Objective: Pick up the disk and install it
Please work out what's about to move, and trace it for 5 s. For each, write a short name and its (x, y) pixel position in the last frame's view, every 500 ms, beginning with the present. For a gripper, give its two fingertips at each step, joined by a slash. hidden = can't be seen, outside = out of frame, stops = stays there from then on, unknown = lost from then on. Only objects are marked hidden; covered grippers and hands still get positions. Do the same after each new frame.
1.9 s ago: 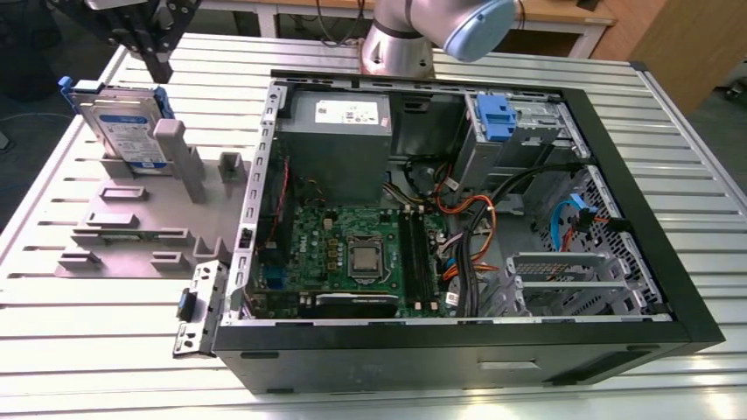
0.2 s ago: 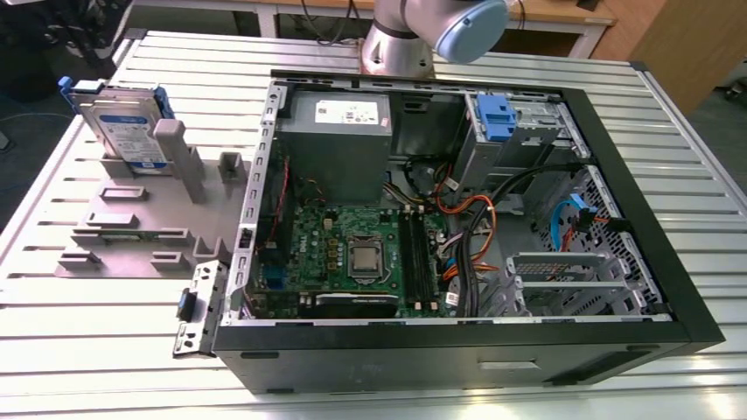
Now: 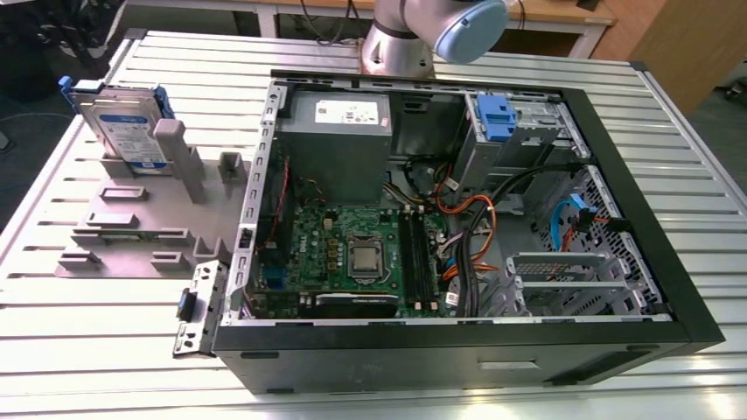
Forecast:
gripper: (103, 75)/(103, 75) (90, 74)/(90, 74) (81, 73)/(81, 73) stops

